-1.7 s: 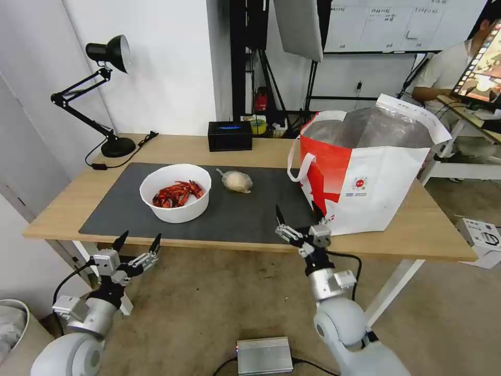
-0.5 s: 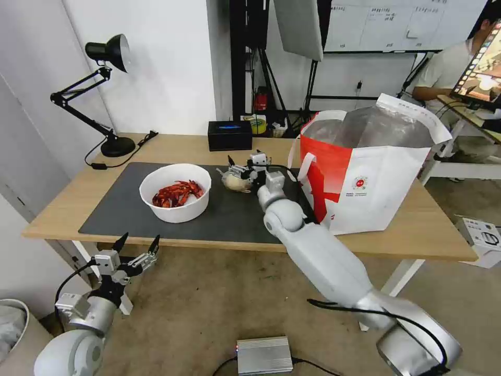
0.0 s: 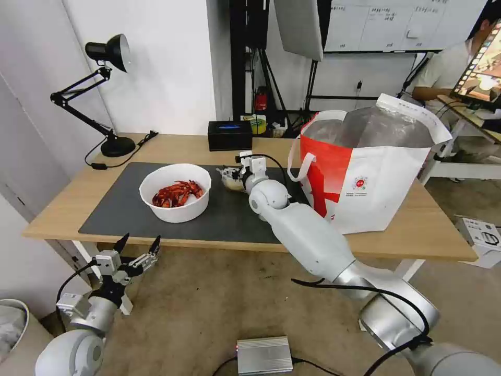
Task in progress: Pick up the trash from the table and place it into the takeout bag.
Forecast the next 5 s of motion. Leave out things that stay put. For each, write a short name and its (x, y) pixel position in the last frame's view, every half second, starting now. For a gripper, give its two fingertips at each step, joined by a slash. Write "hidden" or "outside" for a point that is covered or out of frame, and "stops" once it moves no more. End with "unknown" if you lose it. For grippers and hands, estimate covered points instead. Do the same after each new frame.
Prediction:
bun in clear plastic bag: (236, 181) (236, 181) (238, 180) (240, 178) (250, 171) (270, 183) (301, 200) (359, 165) (397, 116) (413, 84) (393, 97)
robot's right gripper: (251, 162)/(224, 166) (250, 176)/(224, 180) (246, 180)/(229, 182) (243, 178)/(240, 179) (248, 163)/(247, 164) (269, 185)/(267, 186) (302, 209)/(301, 209) (353, 172)/(351, 172) (410, 108)/(408, 108) (411, 87)/(409, 87) (395, 88)/(393, 87)

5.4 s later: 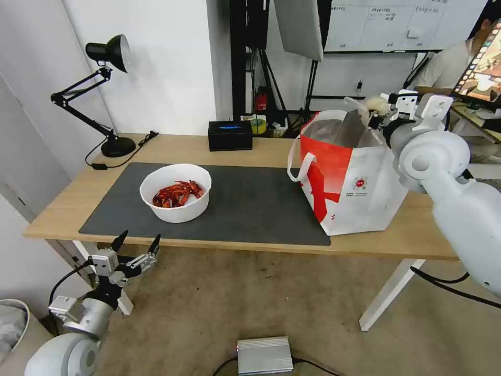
robot's left gripper: (125, 232)/(159, 236) (124, 232)/(158, 236) (125, 233)/(160, 236) (128, 230)/(162, 232) (135, 226)/(168, 229) (138, 225)/(171, 228) (139, 224)/(172, 228) (139, 225)/(172, 228) (123, 198)/(158, 201) (121, 177)/(153, 176) (131, 176)/(159, 175)
robot's right gripper: (377, 111)/(372, 110) (389, 115)/(364, 111) (380, 88)/(340, 94) (372, 118)/(329, 129) (375, 186)/(334, 190) (357, 237)/(319, 238) (348, 241)/(310, 243) (343, 245)/(305, 248) stops

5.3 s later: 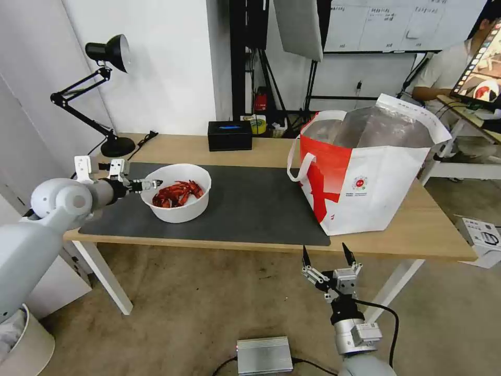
white bowl of crayfish shells: (176, 193) (176, 193) (185, 199) (188, 207) (209, 211) (266, 213) (316, 200) (360, 178) (403, 156) (438, 133) (424, 105)
robot's left gripper: (134, 182)/(162, 181) (145, 187)/(167, 187) (157, 191)/(163, 191) (161, 192)/(161, 192) (186, 185)/(187, 185) (233, 179)/(233, 179) (288, 161)/(288, 161) (333, 138)/(333, 138) (377, 110)/(377, 110) (385, 105)/(385, 105) (365, 88)/(365, 88)

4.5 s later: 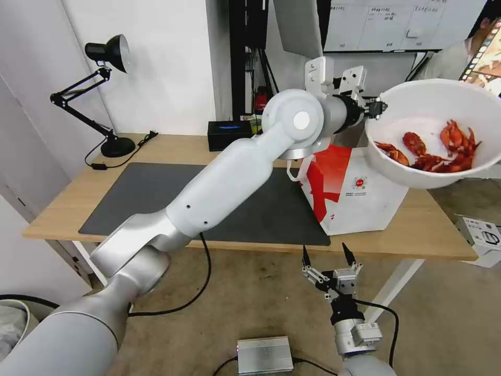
white bowl of crayfish shells: (438, 133) (424, 105) (398, 92) (365, 112) (362, 123) (354, 143) (350, 147) (347, 151) (349, 153) (352, 156) hidden
robot's left gripper: (385, 105)/(385, 105) (365, 88)/(365, 88) (341, 83)/(341, 83) (320, 104)/(320, 104) (318, 117)/(318, 117) (314, 121)/(327, 117) (307, 125)/(342, 114) (310, 121)/(347, 109) (321, 119)/(360, 109) (327, 116)/(366, 114) (324, 111)/(363, 113)

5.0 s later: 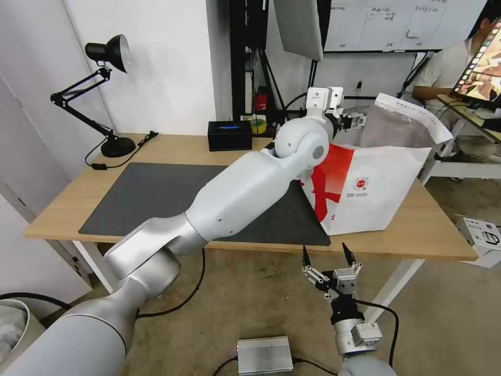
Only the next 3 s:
robot's left gripper: (324, 111)/(363, 113) (295, 103)/(331, 106) (233, 108)/(266, 116) (180, 144)/(213, 154) (141, 177)/(178, 186) (131, 211)/(169, 219) (133, 231)/(171, 236)

